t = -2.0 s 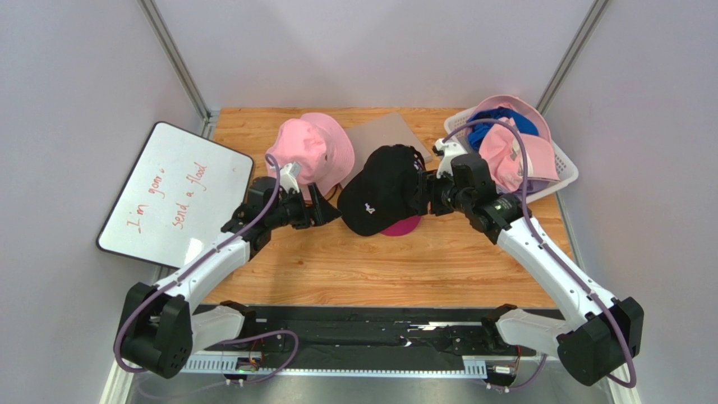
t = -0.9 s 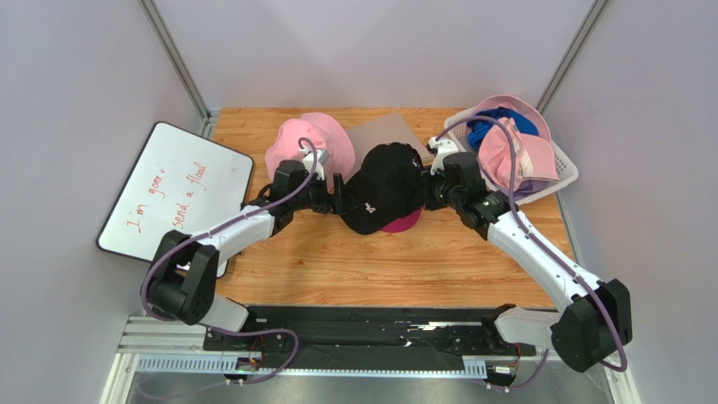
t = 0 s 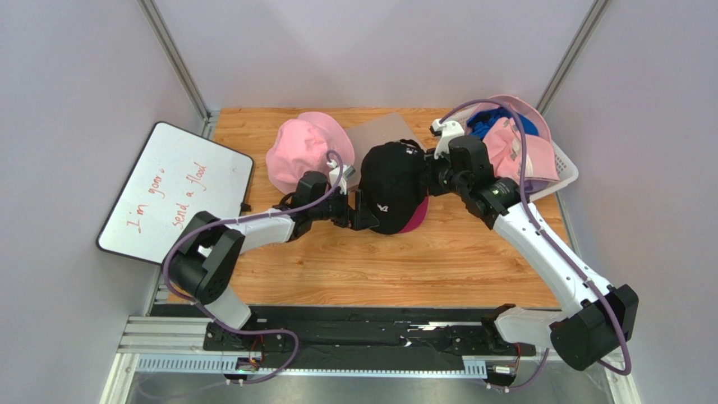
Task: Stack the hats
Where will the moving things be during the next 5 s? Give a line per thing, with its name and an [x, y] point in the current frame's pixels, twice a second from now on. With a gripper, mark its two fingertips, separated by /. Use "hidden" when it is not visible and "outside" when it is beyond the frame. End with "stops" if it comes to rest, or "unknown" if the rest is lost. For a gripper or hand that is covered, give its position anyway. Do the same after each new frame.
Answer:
robot's left gripper: [361, 217]/[379, 223] [372, 226]/[390, 233] [366, 217]/[386, 226] [349, 216]/[370, 224] [353, 215]/[374, 225] [369, 211]/[387, 224] [381, 221]/[398, 235] [370, 226]/[388, 239] [351, 222]/[372, 234] [335, 200]/[358, 211] [342, 165]/[366, 175]
robot's right gripper: [421, 178]/[421, 178] [424, 170]/[424, 170] [415, 170]/[437, 166] [421, 193]/[445, 188] [410, 210]/[430, 205] [410, 210]/[431, 205] [409, 214]/[430, 210] [408, 194]/[430, 188] [398, 177]/[420, 173] [387, 171]/[409, 165] [401, 167]/[435, 158]

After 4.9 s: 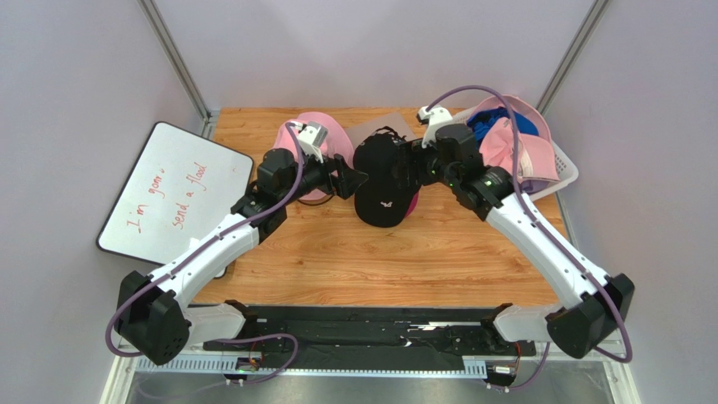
pink baseball cap: [518, 157] [515, 157] [513, 157] [512, 156] [512, 148] [483, 144] [410, 178] [368, 225] [360, 277] [358, 299] [355, 302]
robot's left gripper: [343, 164]/[367, 176] [310, 167]/[336, 172] [296, 180]/[322, 183] [295, 185]/[321, 188] [295, 185]/[321, 189] [293, 164]/[319, 180] [310, 159]/[328, 185] [326, 166]/[331, 207] [353, 198]/[343, 237] [366, 227]/[346, 262] [360, 266]/[355, 272]
robot's right gripper: [395, 170]/[427, 161] [481, 165]/[515, 173] [493, 158]/[523, 168] [487, 167]/[510, 176] [510, 156]/[510, 156] [506, 109]/[506, 109] [422, 144]/[422, 144] [377, 199]/[377, 199] [368, 257]/[368, 257] [373, 277]/[373, 277] [369, 278]/[369, 278]

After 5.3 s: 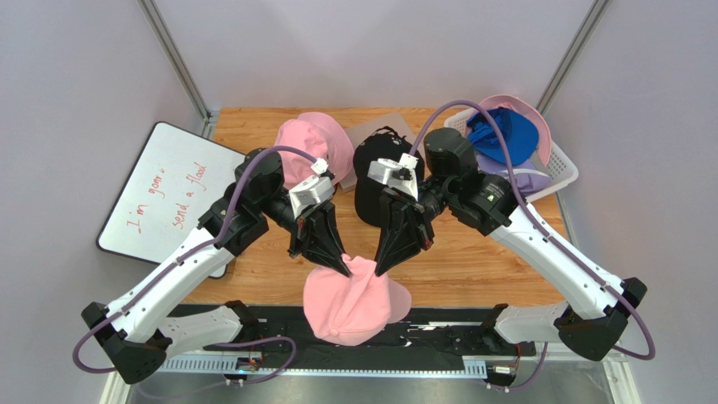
pink baseball cap: [353, 301] [352, 262] [350, 234] [347, 227] [344, 226] [342, 219] [337, 208] [353, 181] [364, 165] [374, 157] [387, 162]
robot's left gripper: [351, 272]/[351, 272] [358, 231]/[358, 231] [348, 212]/[348, 212] [341, 193]/[341, 193] [342, 188]/[342, 188] [343, 187]/[343, 187] [350, 174]/[350, 174] [364, 135]/[364, 135] [375, 113]/[375, 113] [366, 106]/[386, 121] [342, 91]/[369, 107]
robot's right gripper: [374, 269]/[374, 269] [389, 239]/[378, 213] [406, 233]/[405, 204] [384, 238]/[384, 208] [377, 228]/[372, 203] [366, 232]/[355, 209] [367, 232]/[366, 231] [382, 235]/[382, 235] [384, 212]/[384, 212] [391, 198]/[391, 198] [399, 203]/[399, 203]

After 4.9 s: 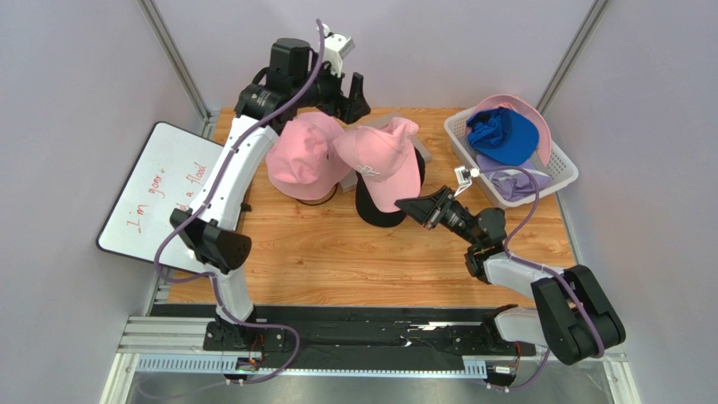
black baseball cap: [389, 177] [406, 174] [417, 173] [423, 173] [429, 174] [438, 175] [447, 174] [454, 173] [458, 173] [467, 173] [477, 175]
magenta cap: hidden hidden hidden hidden [431, 180] [439, 180] [448, 179] [455, 179] [459, 178] [462, 178] hidden
pink baseball cap: [381, 162] [405, 162] [416, 165] [418, 164] [425, 163] [437, 163] [445, 163] [453, 164] [457, 164] [464, 165] [472, 167]
robot's left gripper: [345, 95]/[371, 110] [368, 114]/[395, 136] [381, 133]/[407, 152] [371, 153]/[397, 170] [365, 176]/[388, 195] [388, 196]/[407, 214] [401, 209]/[420, 227] [411, 192]/[433, 218] [422, 195]/[434, 212] [434, 199]/[434, 199] [435, 190]/[435, 190]
robot's right gripper: [397, 200]/[397, 200] [409, 202]/[409, 202] [416, 208]/[416, 208] [419, 207]/[419, 207] [423, 204]/[423, 204] [430, 202]/[430, 202] [438, 203]/[438, 203] [440, 204]/[440, 204] [441, 205]/[441, 205] [444, 203]/[444, 203] [448, 198]/[449, 209]

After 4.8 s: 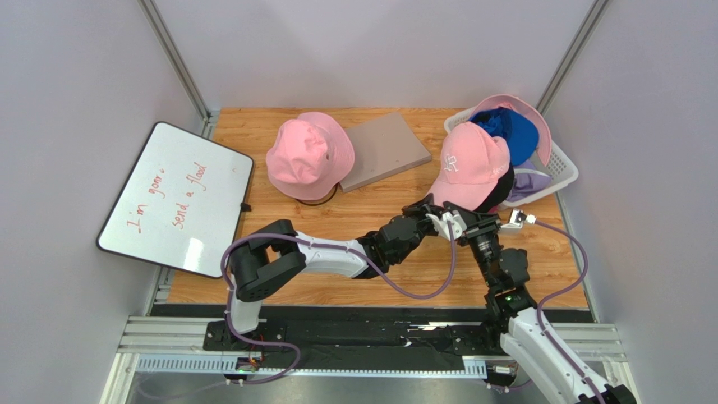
black baseball cap: [476, 174] [478, 176] [478, 180] [476, 186] [474, 189] stops
pink baseball cap: [471, 166] [474, 168] [473, 170] [469, 173] [466, 176] [466, 177] [466, 177] [467, 177] [465, 187] stops
robot's left gripper: [434, 196]/[434, 196] [439, 187]/[439, 187] [434, 192]/[434, 192] [427, 195]/[427, 195] [425, 194]/[425, 194] [425, 197]/[425, 197] [424, 196]/[424, 196] [428, 194]/[428, 194] [405, 192]/[423, 220] [403, 228]/[421, 258] [422, 239]/[438, 248]
robot's right gripper: [445, 202]/[445, 204] [461, 199]/[469, 212] [472, 207]/[488, 225] [490, 152]/[523, 164] [474, 123]/[506, 131] [471, 132]/[493, 136] [478, 136]/[479, 136] [489, 131]/[490, 131] [487, 152]/[488, 152] [491, 154]/[492, 155] [491, 158]/[492, 159]

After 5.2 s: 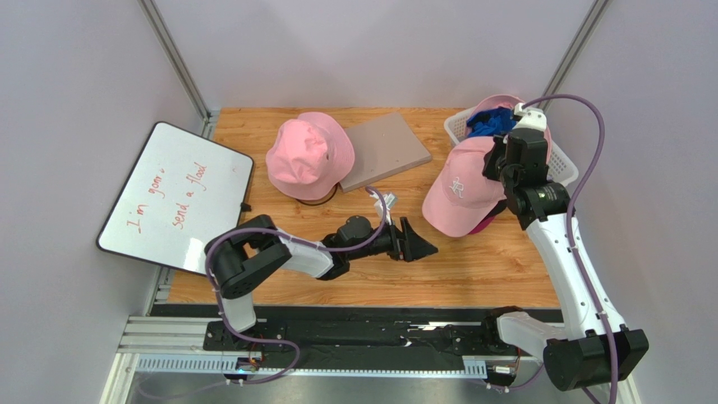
black baseball cap: [470, 191] [470, 191] [470, 191] [470, 190] [467, 187] [461, 182] [455, 178] [447, 174] [442, 174] [440, 174] [436, 173]
magenta cap: [471, 196] [471, 196] [471, 196] [471, 196] [468, 192] [463, 188] [457, 182] [450, 178] [445, 177] [442, 177] [439, 176]
pink baseball cap: [466, 185] [467, 185] [468, 185] [468, 185] [463, 180] [457, 176] [450, 171] [442, 167] [438, 168] stops
robot's left gripper: [424, 245]/[438, 249] [436, 229]/[451, 228] [436, 232]/[454, 229] [438, 221]/[453, 219] [439, 212]/[439, 212] [427, 208]/[427, 208] [419, 205]/[419, 205] [409, 199]/[409, 199] [403, 201]/[403, 201] [401, 200]/[401, 200] [397, 199]/[397, 199]
robot's right gripper: [491, 158]/[492, 159] [493, 157]/[494, 158] [493, 157]/[494, 157] [493, 160]/[494, 160] [497, 161]/[498, 162] [491, 157]/[492, 157] [470, 141]/[497, 146] [493, 119]/[509, 125] [483, 133]/[493, 136] [474, 135]/[484, 136] [465, 135]/[472, 135]

